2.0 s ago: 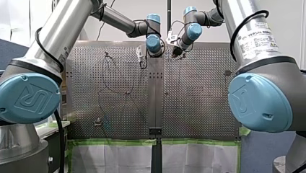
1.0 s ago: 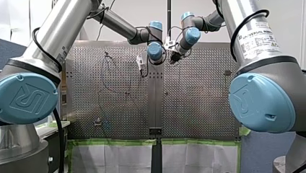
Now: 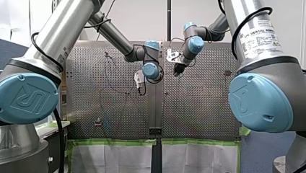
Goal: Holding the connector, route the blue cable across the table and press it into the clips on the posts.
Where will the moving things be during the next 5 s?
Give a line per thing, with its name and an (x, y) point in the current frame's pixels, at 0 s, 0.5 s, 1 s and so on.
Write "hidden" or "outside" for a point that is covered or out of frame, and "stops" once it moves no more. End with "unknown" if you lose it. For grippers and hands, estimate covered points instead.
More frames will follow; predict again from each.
blue cable with connector: (136, 77) (137, 78) (138, 78) (140, 78) (141, 79) (141, 79) (141, 79) (141, 79) (142, 79) (143, 79) (144, 79)
robot's left gripper: (158, 75) (159, 92) (161, 91) (159, 93) (159, 93) (160, 94) (159, 91) (159, 91) (159, 92) (160, 90) (169, 81)
robot's right gripper: (175, 72) (177, 81) (179, 89) (180, 90) (181, 95) (181, 94) (182, 92) (184, 91) (186, 91) (191, 93) (195, 93)

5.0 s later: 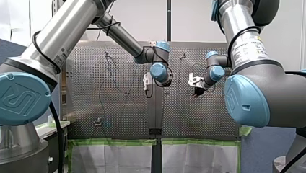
robot's left gripper: (169, 81) (179, 87) (179, 95) (181, 100) (181, 102) (182, 95) (178, 94) (178, 94) (179, 92) (177, 87) (178, 72)
robot's right gripper: (195, 93) (196, 93) (197, 93) (197, 93) (198, 93) (198, 93) (198, 93) (198, 93) (198, 93) (197, 83) (197, 74)

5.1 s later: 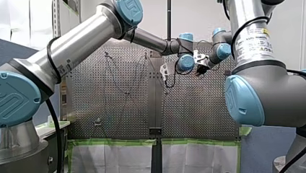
robot's left gripper: (178, 68) (179, 64) (180, 58) (177, 57) (175, 56) (174, 61) (177, 61) (178, 59) (181, 59) (181, 51) (174, 43)
robot's right gripper: (197, 72) (196, 58) stops

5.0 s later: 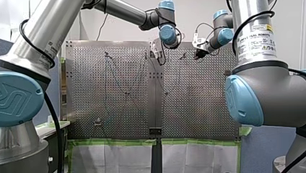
robot's left gripper: (174, 43) (168, 33) (162, 25) (157, 20) (158, 40) (157, 50) (153, 54) (150, 61) (145, 72) (138, 87) (133, 93)

